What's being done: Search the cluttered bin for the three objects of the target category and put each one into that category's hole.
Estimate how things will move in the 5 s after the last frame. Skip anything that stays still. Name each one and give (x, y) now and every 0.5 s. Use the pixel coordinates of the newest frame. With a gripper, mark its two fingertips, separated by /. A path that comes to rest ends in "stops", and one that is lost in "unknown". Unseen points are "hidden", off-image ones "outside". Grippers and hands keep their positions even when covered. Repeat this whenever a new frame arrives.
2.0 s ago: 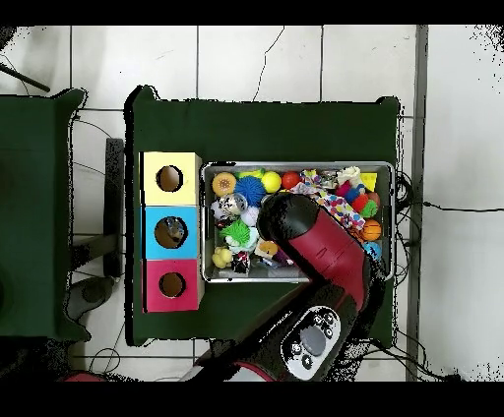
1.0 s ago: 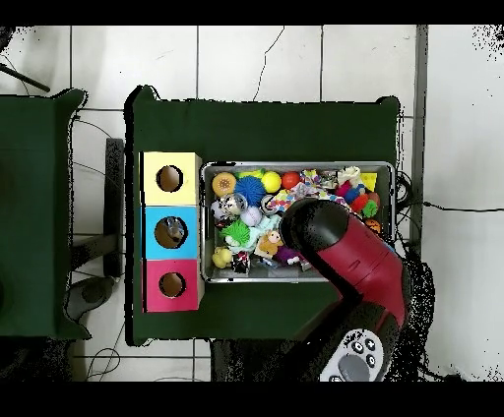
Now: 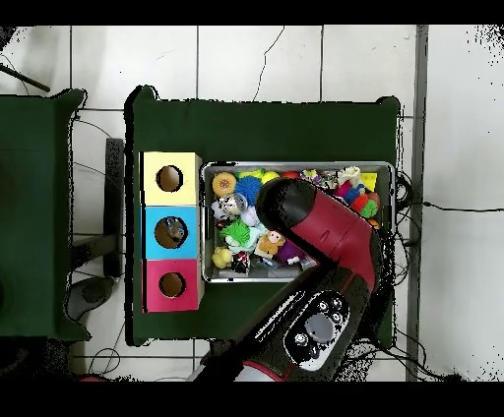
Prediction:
gripper: (312, 204)/(318, 220) (298, 203)/(305, 219) (288, 202)/(295, 217) (286, 201)/(292, 216) (286, 196)/(291, 212) (281, 193)/(286, 209) (282, 203)/(286, 219) (291, 218)/(294, 235) (304, 227)/(306, 244) (304, 224)/(306, 240) (300, 224)/(303, 240)

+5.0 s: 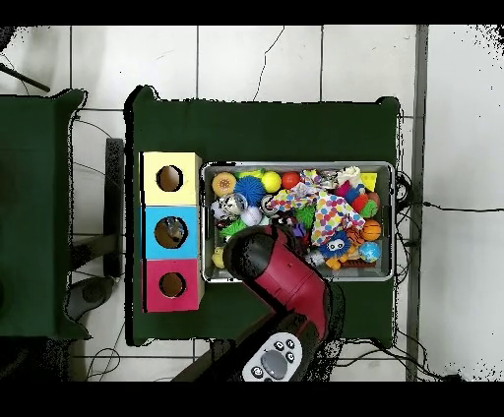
gripper: (300, 224)/(303, 240) (293, 222)/(295, 238) (285, 219)/(288, 235) (285, 222)/(288, 238) (290, 232)/(292, 247) (291, 244)/(292, 259) (289, 251)/(291, 266) (286, 259)/(287, 274) (284, 258)/(286, 273) (283, 253)/(285, 267) (283, 254)/(283, 268)

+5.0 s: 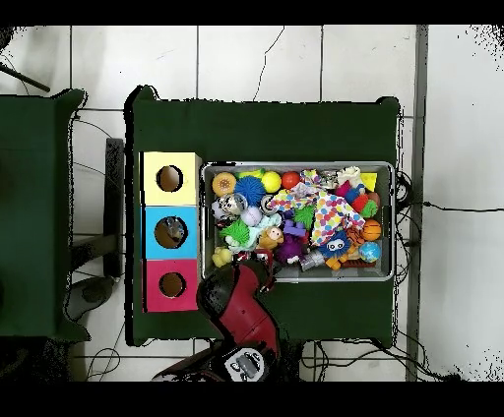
gripper: (283, 255)/(283, 269) (279, 257)/(280, 271) (278, 257)/(278, 271) (279, 257)/(279, 271) (280, 257)/(280, 271) (280, 256)/(280, 270) (279, 256)/(280, 270) (277, 256)/(278, 270) (274, 256)/(275, 270) (276, 264)/(276, 265) (275, 264)/(275, 265)

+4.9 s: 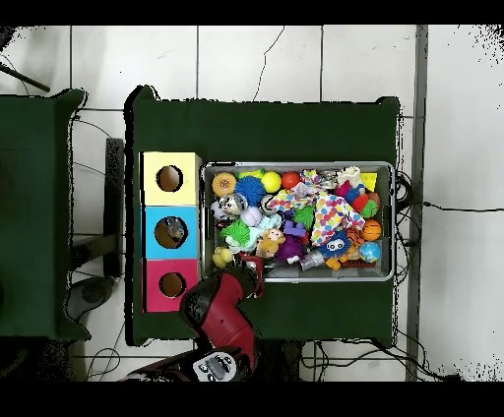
small clear plastic bottle: (262, 268) (261, 271) (262, 273) (281, 271) (278, 286) (278, 288) (282, 277) hidden hidden hidden hidden
gripper: (276, 264)/(276, 265) (271, 273)/(271, 274) (272, 276)/(272, 277) (293, 274)/(293, 275) (288, 290)/(288, 291) (288, 291)/(288, 292) (292, 283)/(292, 284) (297, 279)/(297, 280) (300, 273)/(301, 274) (308, 266)/(308, 267) (310, 254)/(311, 255)

